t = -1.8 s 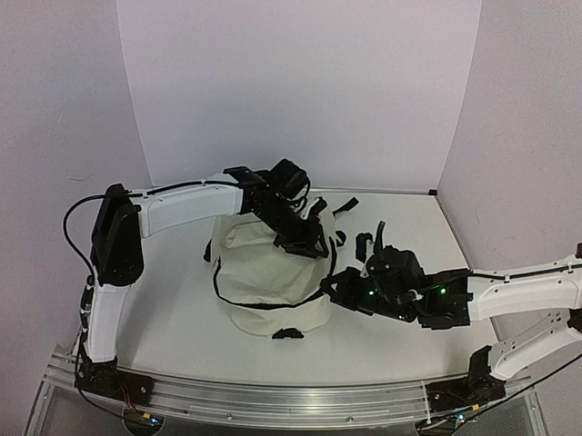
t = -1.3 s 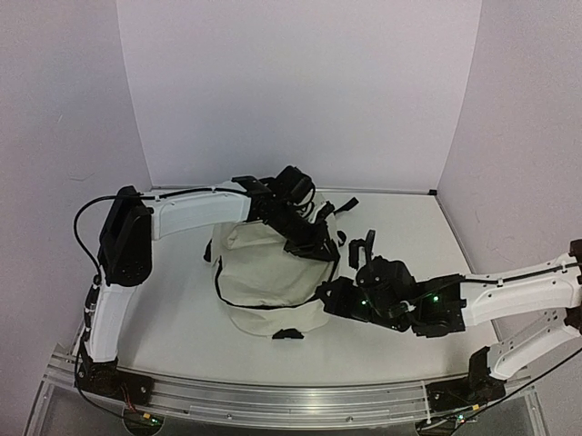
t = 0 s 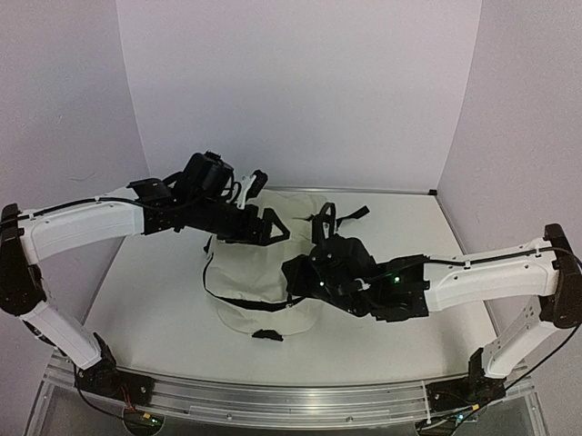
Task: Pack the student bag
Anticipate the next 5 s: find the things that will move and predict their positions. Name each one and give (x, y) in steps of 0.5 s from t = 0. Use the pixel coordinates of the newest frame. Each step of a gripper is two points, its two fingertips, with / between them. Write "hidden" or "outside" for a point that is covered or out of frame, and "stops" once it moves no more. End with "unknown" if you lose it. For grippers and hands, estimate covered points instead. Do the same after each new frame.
left gripper: (288, 238)/(290, 234) (283, 272)/(285, 268) (296, 291)/(302, 286) (300, 292)/(303, 288) (300, 291)/(303, 287) (295, 287)/(297, 284) (285, 282)/(286, 278) (279, 279)/(280, 276) (283, 281)/(285, 278) (277, 279)/(279, 275) (267, 271)/(270, 267)
right gripper: (282, 266)/(287, 289) (305, 228)/(311, 248) (330, 233)/(331, 251) (329, 248)/(339, 266) (321, 267)/(328, 277) (320, 274)/(323, 277) (327, 257)/(333, 264) (327, 247)/(336, 257) (308, 263)/(312, 269) (309, 259)/(312, 264) (315, 245)/(318, 249)

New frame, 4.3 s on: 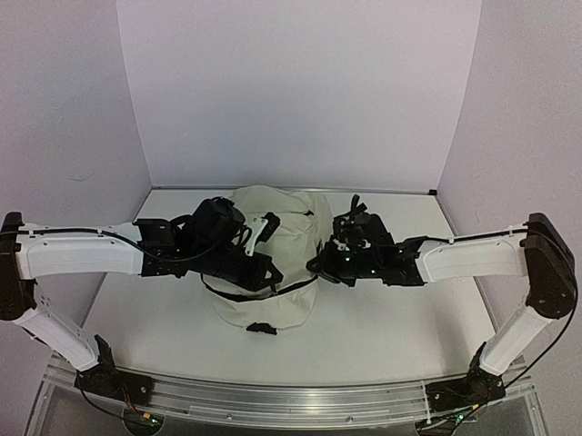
left gripper: (281, 282)/(283, 278) (271, 274)/(274, 270) (263, 269)/(266, 264) (257, 265)/(260, 262) (251, 262)/(253, 259) (240, 254)/(242, 251) (216, 243)/(218, 240) (203, 244)/(205, 240) (208, 248)/(210, 245) (211, 252)/(213, 248) (218, 252)/(220, 249)
right gripper: (306, 264)/(309, 270) (313, 251)/(315, 255) (308, 248)/(310, 254) (285, 262)/(288, 273) (265, 275)/(266, 292) (279, 272)/(281, 289) (292, 267)/(294, 282) (294, 268)/(298, 283) (265, 267)/(279, 286) (224, 270)/(237, 287) (240, 273)/(250, 287)

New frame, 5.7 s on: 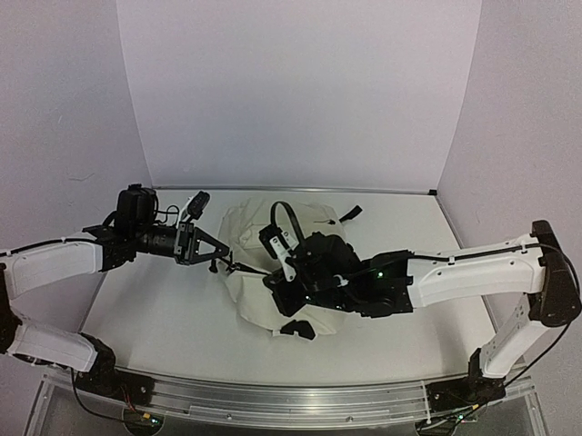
cream backpack: (286, 266) (287, 271) (288, 275) (289, 278) (289, 278) (291, 277) (296, 274) stops
left gripper: (227, 253)/(229, 250) (215, 247)/(224, 238) (202, 240)/(218, 227) (197, 263)/(215, 246) (204, 283)/(216, 266) (218, 286)/(228, 270) (233, 288)/(247, 278) (234, 279)/(245, 273) (232, 272)/(238, 267) (230, 274)/(238, 265) (235, 286)/(243, 275)
right gripper: (263, 278)/(268, 287) (248, 275)/(256, 288) (233, 272)/(244, 290) (219, 278)/(230, 302) (225, 284)/(233, 307) (239, 285)/(242, 301) (251, 279)/(253, 292) stops

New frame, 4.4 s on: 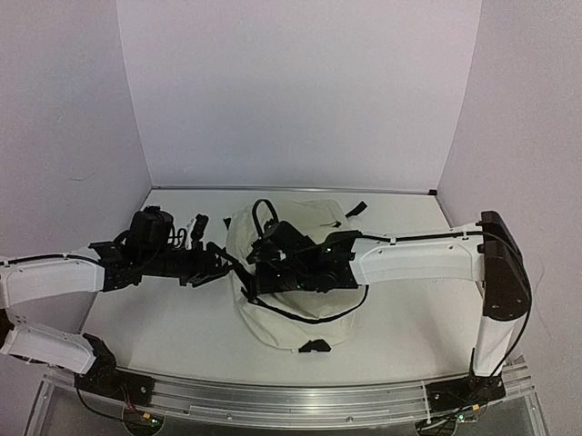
left gripper: (229, 272)/(236, 263) (234, 285)/(242, 273) (241, 291)/(247, 283) (244, 287)/(247, 284) (239, 279)/(241, 276) (238, 278)/(240, 275) (235, 278)/(236, 275) (221, 269)/(222, 266) (218, 262)/(220, 259) (216, 250)/(224, 243) (191, 234)/(212, 215)
right gripper: (255, 282)/(256, 294) (254, 282)/(256, 294) (252, 282)/(254, 294) (252, 282)/(254, 294) (243, 288)/(260, 313) (257, 321)/(274, 341) (256, 333)/(260, 342) (265, 337)/(268, 347) (266, 338)/(269, 348) (254, 336)/(264, 352) (251, 297)/(267, 324)

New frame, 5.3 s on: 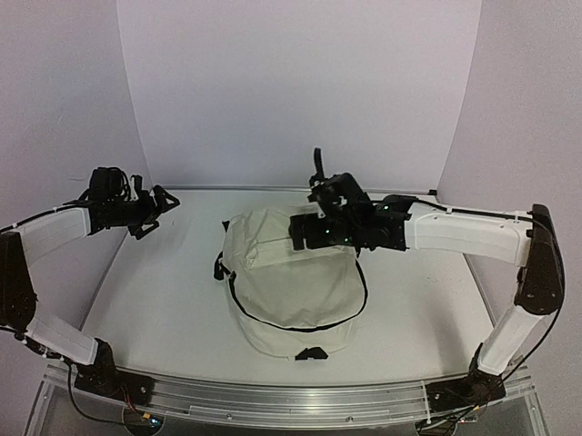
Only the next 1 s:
left gripper: (159, 224)/(180, 203) (130, 213)/(131, 203) (131, 237)/(128, 221)
right gripper: (290, 224)/(296, 249) (405, 192)/(406, 208) (431, 212)/(426, 240)

